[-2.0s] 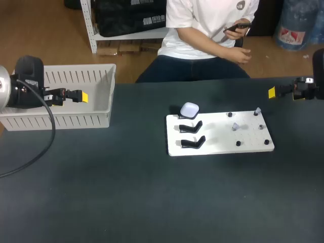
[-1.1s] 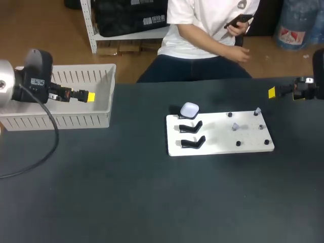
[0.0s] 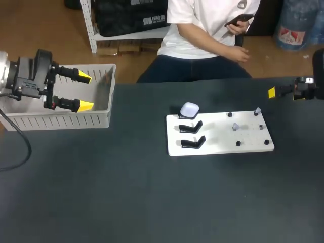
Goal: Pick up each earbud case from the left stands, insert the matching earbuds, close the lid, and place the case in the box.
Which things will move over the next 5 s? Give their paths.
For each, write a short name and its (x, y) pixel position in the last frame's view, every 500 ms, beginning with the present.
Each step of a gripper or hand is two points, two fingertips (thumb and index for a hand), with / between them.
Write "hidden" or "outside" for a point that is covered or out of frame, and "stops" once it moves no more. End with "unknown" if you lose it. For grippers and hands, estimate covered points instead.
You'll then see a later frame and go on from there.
robot's left gripper: (90, 81)/(92, 105) (102, 80)/(103, 104) (133, 83)/(133, 105) (154, 92)/(157, 112) (157, 94)/(160, 114) (164, 96)/(167, 116) (178, 100)/(182, 117) (187, 102)/(189, 119) (190, 105)/(192, 118) (190, 107)/(192, 117) (190, 109)/(192, 117)

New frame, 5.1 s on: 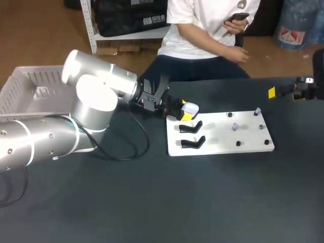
lavender earbud case: (189, 110) (190, 109) (190, 109) (190, 106) (189, 95) (199, 88) (213, 86) (221, 88) (222, 89) (215, 83) (206, 76)
robot's left gripper: (190, 109)/(191, 117) (191, 110)/(191, 116) (191, 112)/(191, 116) (191, 109)/(191, 114) (190, 99)/(190, 103) (198, 88)/(198, 93) (215, 87)/(215, 93) (225, 92)/(224, 98) (225, 92)/(224, 98) (217, 88)/(217, 93) (209, 78)/(209, 83)
robot's right gripper: (272, 95)/(294, 97) (272, 95)/(294, 97) (272, 95)/(294, 97) (272, 95)/(294, 97) (272, 95)/(294, 97) (254, 97)/(277, 96) (232, 100)/(254, 98) (227, 98)/(248, 96) (229, 94)/(250, 93) (238, 91)/(259, 87) (253, 99)/(276, 91)

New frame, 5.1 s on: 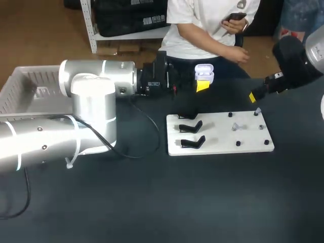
lavender earbud case: (204, 75) (203, 84) stops
lavender earbud: (258, 111) (258, 111) (258, 111) hidden (258, 111) (258, 111) (258, 111) hidden hidden hidden (261, 94)
hand on the left: (248, 52)/(249, 57) (248, 52)/(249, 57) (248, 52)/(249, 57) (248, 52)/(249, 57) (248, 52)/(249, 57) (248, 52)/(249, 57) (248, 52)/(249, 58) (248, 52)/(249, 58) (248, 52)/(250, 59) (248, 54)/(250, 62) (249, 58)/(250, 70)
robot's left gripper: (208, 78)/(209, 83) (207, 87)/(208, 93) stops
robot's right gripper: (254, 100)/(277, 91) (257, 103)/(282, 94) (259, 111)/(285, 100) (259, 120)/(284, 106) (252, 120)/(276, 109) (253, 118)/(270, 110) (255, 116)/(266, 111) (256, 115)/(266, 111) (258, 114)/(263, 112) (259, 108)/(263, 106) (259, 98)/(264, 95)

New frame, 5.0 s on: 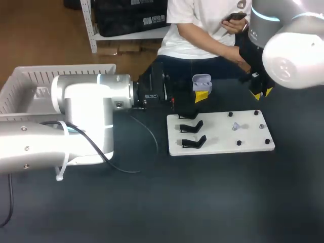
lavender earbud: (261, 94) (252, 91) (251, 90) (245, 87) (243, 83) (240, 83) (231, 78) (221, 77) (211, 76) (208, 77) (207, 79)
hand on the left: (249, 58)/(250, 70) (249, 58)/(250, 70) (248, 57)/(249, 67) (246, 55)/(248, 63) outside outside outside outside outside outside outside
robot's right gripper: (259, 98)/(264, 95) (251, 94)/(256, 92) (253, 95)/(258, 92) (243, 88)/(250, 88) (240, 86)/(246, 87) (238, 85)/(245, 85) (229, 81)/(236, 81) (214, 76)/(220, 77) (209, 77)/(215, 78) (208, 78)/(214, 79) (206, 80)/(212, 81)

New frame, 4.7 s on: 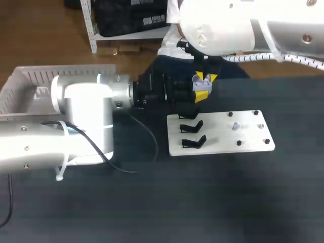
robot's right gripper: (207, 79)/(213, 80) (206, 80)/(212, 81) (206, 81)/(212, 82) (206, 81)/(212, 82) (206, 83)/(212, 84) (206, 84)/(212, 85) (200, 78)/(211, 79) (211, 80)/(228, 81) (228, 97)/(248, 101) (234, 115)/(252, 120) (236, 125)/(252, 129)

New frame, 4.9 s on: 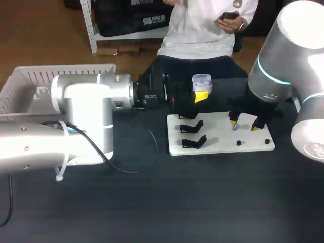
lavender earbud: (236, 126) (236, 126) (236, 126) (236, 126) (236, 126) (236, 127) (236, 124) (238, 121) (239, 113) (228, 99) (211, 85)
robot's right gripper: (237, 124)/(254, 129) (232, 125)/(246, 129) (231, 127)/(244, 131) (232, 127)/(242, 130) (232, 128)/(242, 131) (234, 129)/(240, 130) (234, 128)/(239, 130) (236, 122)/(242, 123) (238, 116)/(244, 116) (227, 101)/(233, 101) (203, 84)/(209, 83)

